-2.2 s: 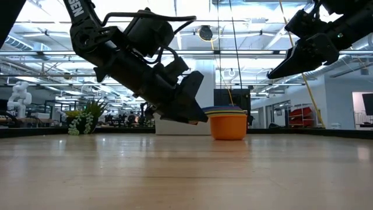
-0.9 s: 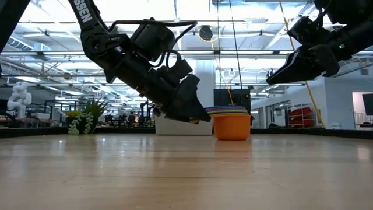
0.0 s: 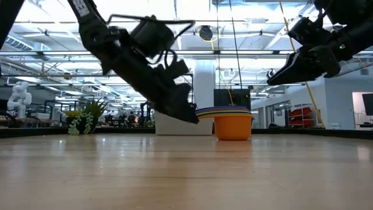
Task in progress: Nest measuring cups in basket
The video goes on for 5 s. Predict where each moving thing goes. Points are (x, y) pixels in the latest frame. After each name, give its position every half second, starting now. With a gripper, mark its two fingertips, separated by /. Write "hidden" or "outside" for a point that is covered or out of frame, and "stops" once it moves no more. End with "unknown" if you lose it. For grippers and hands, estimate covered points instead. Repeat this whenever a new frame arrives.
robot's left gripper: (190, 119)/(198, 121) (178, 95)/(175, 112) (194, 100)/(189, 120) (193, 102)/(190, 121) (193, 102)/(190, 121) (193, 103)/(190, 121) (192, 104)/(189, 122) (191, 106)/(187, 124) (191, 106)/(187, 125) (197, 100)/(194, 118) (197, 103)/(192, 122)
robot's right gripper: (271, 81)/(269, 80) (271, 81)/(270, 82) (268, 78)/(268, 82) (263, 78)/(263, 79) (250, 89)/(250, 89) (243, 100)/(243, 100) (243, 104)/(243, 104) (243, 106)/(243, 106) (244, 109)/(244, 109) (247, 111)/(247, 111) (247, 112)/(247, 112)

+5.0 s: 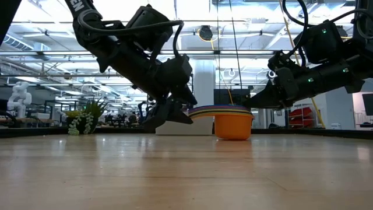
robot's left gripper: (197, 103)/(192, 122) (197, 109)/(193, 128) (198, 107)/(197, 123) (198, 109)/(198, 119) stops
robot's right gripper: (247, 112)/(247, 112) (247, 112)/(247, 112) (247, 113)/(247, 113) (247, 112)/(247, 112) (247, 112)/(247, 112) (245, 107)/(245, 107) (249, 97)/(249, 97) (260, 107)/(252, 96) (254, 118)/(246, 102) (250, 117)/(246, 108) (249, 116)/(246, 108)

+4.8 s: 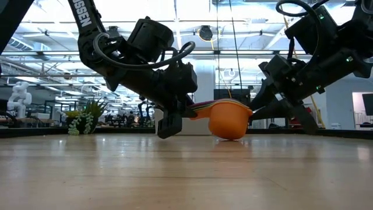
robot's left gripper: (197, 111)/(197, 117) (199, 111)/(199, 117) (199, 110)/(199, 116) (199, 110)/(199, 117) (199, 110)/(199, 116) (199, 111)/(198, 117) (196, 110)/(196, 116) (198, 107)/(197, 120) (192, 100)/(192, 121) (187, 116)/(183, 133) (197, 96)/(199, 114)
robot's right gripper: (249, 116)/(247, 110) (255, 119)/(249, 106) (260, 102)/(249, 95) (235, 89)/(233, 95) (232, 97)/(231, 105) (230, 105)/(230, 110) (230, 109)/(230, 111) (232, 112)/(231, 112) (234, 112)/(233, 113) (241, 115)/(240, 115) (240, 115)/(240, 116)

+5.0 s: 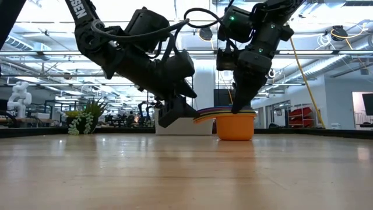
stack of colorful measuring cups: (230, 122) (231, 122) (231, 121) (230, 119) (221, 110) (207, 94) (199, 71) (196, 65) stops
robot's left gripper: (197, 96)/(199, 114) (209, 103)/(212, 125) (213, 103)/(213, 123) (212, 114)/(212, 120) (211, 111)/(211, 118) (192, 92)/(193, 96) (181, 69)/(183, 72) (179, 85)/(180, 86) (181, 81)/(182, 82) (181, 79)/(181, 81) (182, 77)/(182, 79)
robot's right gripper: (240, 115)/(240, 116) (237, 113)/(237, 115) (237, 113)/(237, 115) (236, 110)/(236, 112) (248, 86)/(246, 89) (258, 83)/(258, 78) (242, 56)/(242, 52) (222, 41)/(224, 35) (220, 44)/(219, 43) (213, 46)/(208, 49) (219, 41)/(209, 47)

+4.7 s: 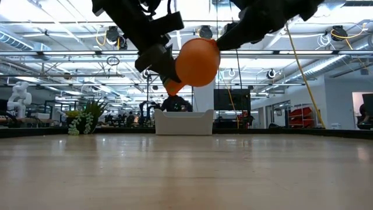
stack of colorful measuring cups: (194, 64) (194, 64) (194, 64) (195, 69) (198, 75) (200, 78) (200, 79) (200, 79) (198, 76) (193, 85) (188, 95)
robot's left gripper: (182, 77)/(181, 80) (183, 76)/(182, 79) (183, 76)/(183, 79) (184, 75)/(184, 79) (183, 78)/(182, 81) (167, 88)/(166, 95) (168, 88)/(174, 97) (171, 67)/(172, 66) (166, 53)/(160, 38) (173, 76)/(166, 58) (168, 90)/(162, 80)
robot's right gripper: (218, 45)/(211, 50) (217, 46)/(207, 51) (209, 45)/(203, 48) (210, 49)/(205, 52) (212, 52)/(208, 56) (215, 57)/(211, 61) (215, 57)/(211, 60) (217, 59)/(212, 62) (218, 60)/(211, 59) (219, 73)/(211, 68) (210, 92)/(202, 85)

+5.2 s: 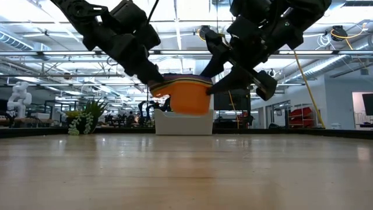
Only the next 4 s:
stack of colorful measuring cups: (186, 93) (186, 96) (188, 97) (189, 100) (190, 100) (190, 102) (193, 106) (197, 111) (201, 115)
robot's left gripper: (170, 88)/(163, 81) (168, 98)/(160, 91) (169, 97)/(165, 92) (170, 94)/(163, 86) (176, 108)/(169, 102) (171, 105)/(167, 100) (173, 112)/(167, 103) (150, 130)/(144, 132) (160, 123)/(154, 133)
robot's right gripper: (208, 90)/(201, 83) (209, 92)/(202, 85) (211, 94)/(203, 86) (214, 95)/(206, 88) (215, 97)/(207, 89) (216, 98)/(207, 91) (219, 101)/(210, 95) (221, 105)/(213, 98) (225, 108)/(217, 103)

